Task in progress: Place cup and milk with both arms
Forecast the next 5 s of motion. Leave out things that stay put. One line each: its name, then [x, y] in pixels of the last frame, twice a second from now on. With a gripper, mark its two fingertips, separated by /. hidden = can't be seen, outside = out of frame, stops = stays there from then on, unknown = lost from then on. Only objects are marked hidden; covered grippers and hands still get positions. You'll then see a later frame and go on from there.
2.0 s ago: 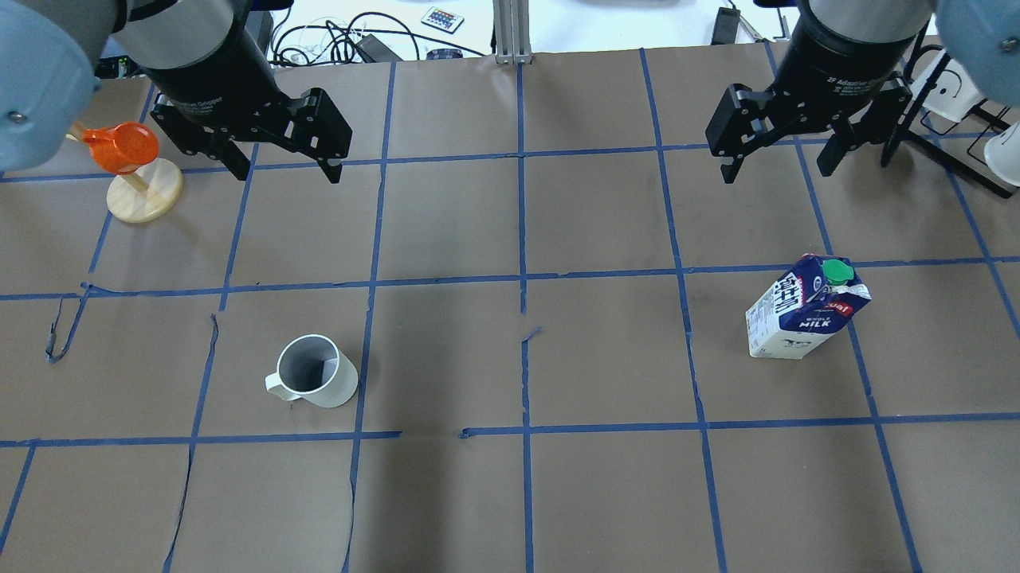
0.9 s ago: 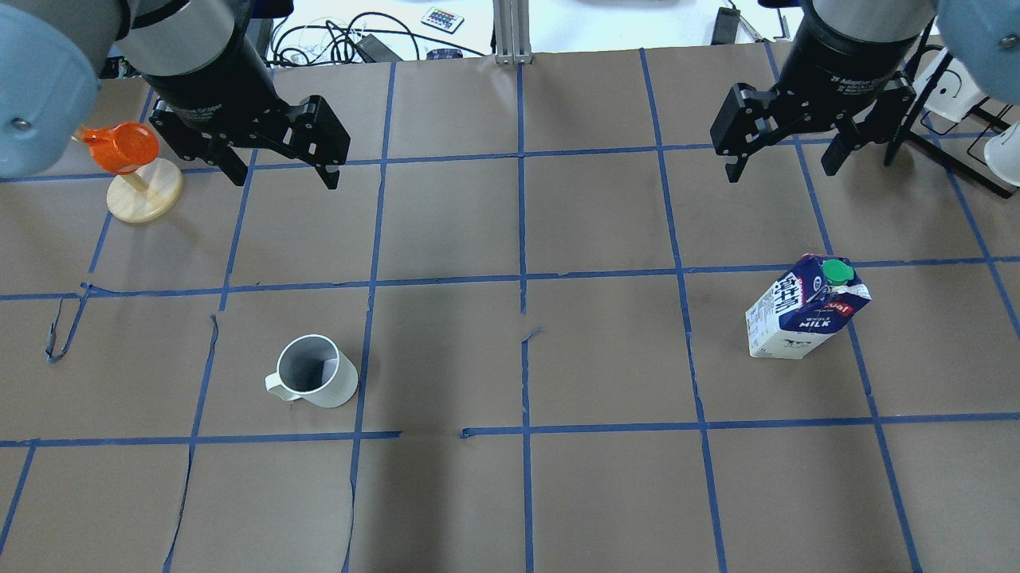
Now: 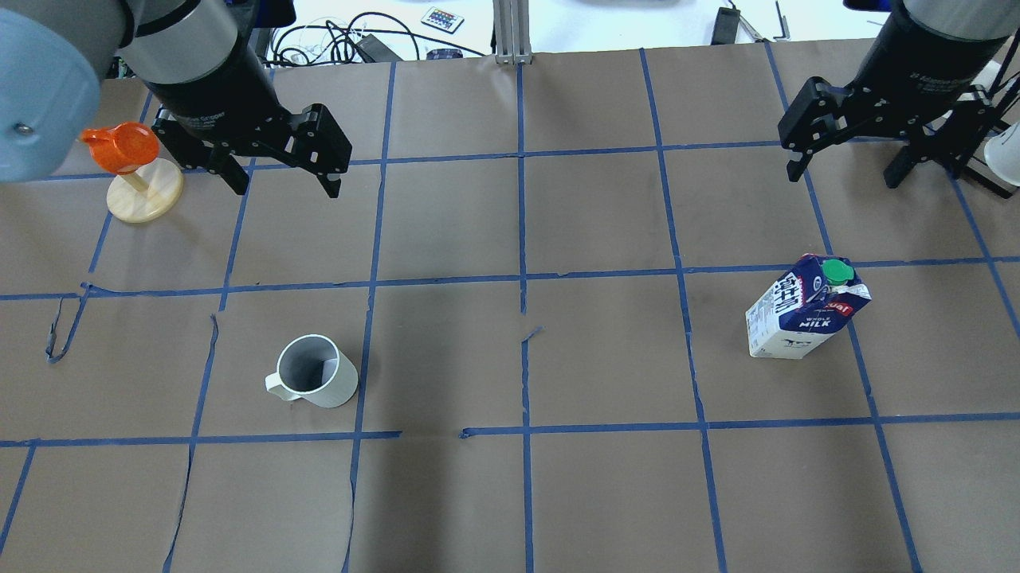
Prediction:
white mug: [314, 371] [314, 371] [314, 371] [314, 371] [316, 372] [318, 374] [318, 343] [287, 308] [239, 279] [270, 257] [365, 251]
blue and white milk carton with green cap: [805, 309] [805, 309] [805, 309] [805, 309] [805, 309] [805, 309] [806, 309] [812, 301] [819, 278] [805, 260] [776, 251]
robot's left gripper: [249, 189]/[333, 190] [256, 204]/[338, 205] [267, 238]/[347, 237] [302, 325]/[372, 323] [316, 372]/[376, 376] [336, 375]/[363, 377] [343, 339]/[345, 340] [314, 310]/[316, 310] [261, 270]/[264, 271] [254, 251]/[257, 251] [367, 235]/[370, 235]
robot's right gripper: [792, 176]/[881, 183] [758, 186]/[846, 188] [803, 202]/[886, 203] [803, 251]/[878, 251] [804, 271]/[877, 270] [804, 275]/[874, 275] [807, 276]/[864, 277] [817, 275]/[847, 276] [829, 242]/[859, 242] [820, 227]/[851, 228] [780, 213]/[812, 214]

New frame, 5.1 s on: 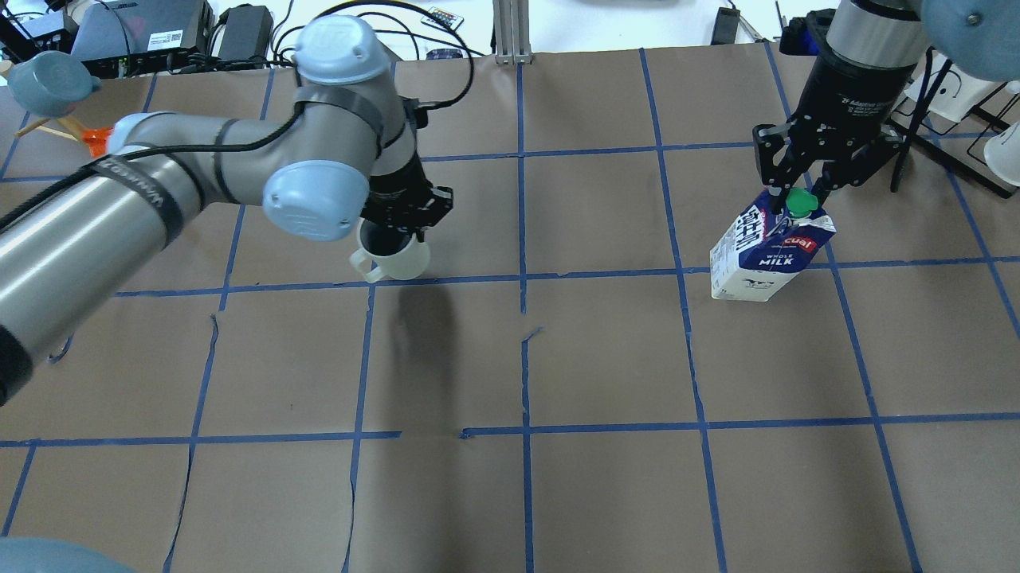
white mug: [392, 250] [508, 287] [528, 312] stops
blue and white milk carton with green cap: [768, 248] [766, 234] [763, 234] [730, 242] [680, 256] [622, 270] [612, 280] [602, 289] [594, 298] stops
robot's left gripper: [416, 236]/[418, 236] [540, 271]/[543, 270] [542, 304]/[560, 301] [483, 248]/[547, 245] [368, 221]/[445, 227] [258, 197]/[338, 204] [228, 184]/[306, 194] [226, 189]/[305, 198] [226, 188]/[305, 197] [225, 185]/[307, 185] [226, 185]/[308, 183]
robot's right gripper: [774, 210]/[807, 211] [771, 196]/[803, 196] [768, 196]/[801, 196] [734, 204]/[766, 204] [679, 219]/[711, 218] [617, 235]/[646, 235] [601, 250]/[630, 250] [590, 259]/[619, 258] [585, 265]/[613, 264] [572, 255]/[629, 254] [598, 199]/[671, 201]

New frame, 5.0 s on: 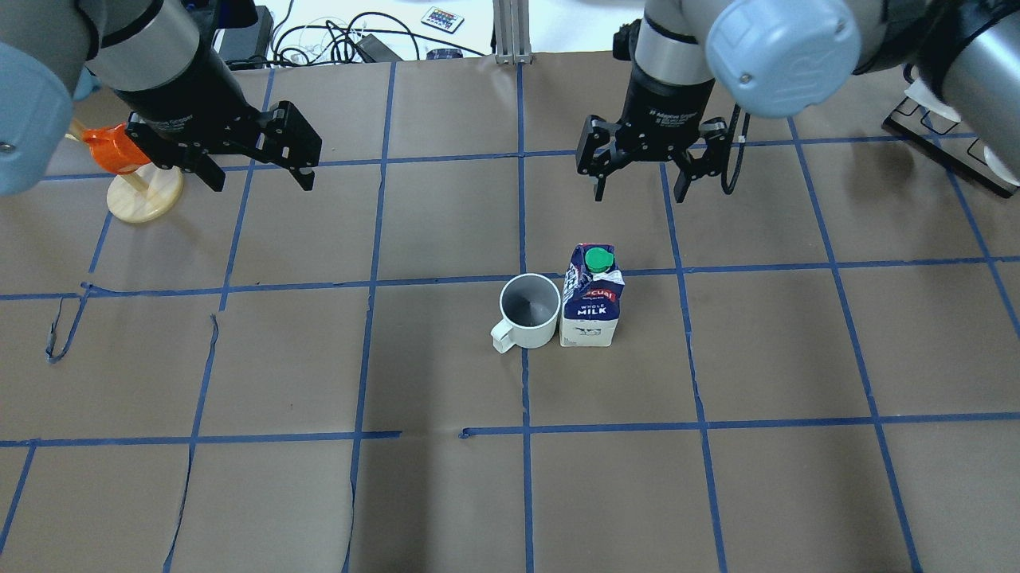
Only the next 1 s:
robot's right gripper: [598, 199]/[671, 201] [656, 154]/[737, 156] [712, 149]/[799, 149]

